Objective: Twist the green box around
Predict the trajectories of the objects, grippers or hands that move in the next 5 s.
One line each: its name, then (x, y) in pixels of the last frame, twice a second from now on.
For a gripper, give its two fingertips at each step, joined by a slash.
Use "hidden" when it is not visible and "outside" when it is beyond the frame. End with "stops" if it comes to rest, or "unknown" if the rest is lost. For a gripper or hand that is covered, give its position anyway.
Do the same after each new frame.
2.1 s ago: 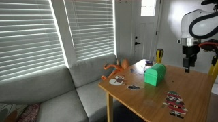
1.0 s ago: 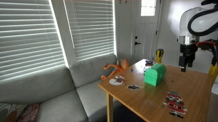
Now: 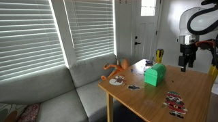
gripper: (191, 67)/(184, 72) (193, 63)/(181, 65) (185, 60)/(169, 62) (173, 63)/(158, 63) (167, 66)/(152, 64) (164, 70)/(149, 67) (162, 71)/(149, 68) (161, 70)/(149, 69) (162, 71)/(151, 69) (163, 69)/(152, 70) (160, 69)/(151, 70)

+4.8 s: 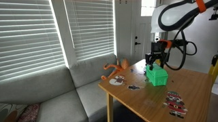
green toy chest box: (157, 75) (156, 75) (156, 76) (156, 76) (157, 77) (157, 76) (156, 75) (155, 75) (157, 75) (159, 76) (162, 77)
gripper: (161, 69)/(151, 70) (159, 68)/(151, 70) (157, 68)/(151, 71) (159, 69)/(154, 72) (163, 70)/(157, 74) (164, 70)/(157, 74) (159, 69)/(153, 72) (157, 69)/(153, 72) (156, 69)/(156, 73) (156, 70)/(161, 75) (157, 71)/(166, 75)

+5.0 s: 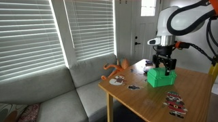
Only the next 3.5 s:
gripper: (157, 71)/(166, 75) (157, 69)/(169, 73) (155, 69)/(167, 72) (153, 68)/(168, 71) (153, 59)/(166, 64) (158, 49)/(169, 53) (162, 46)/(167, 50) (165, 45)/(164, 49)

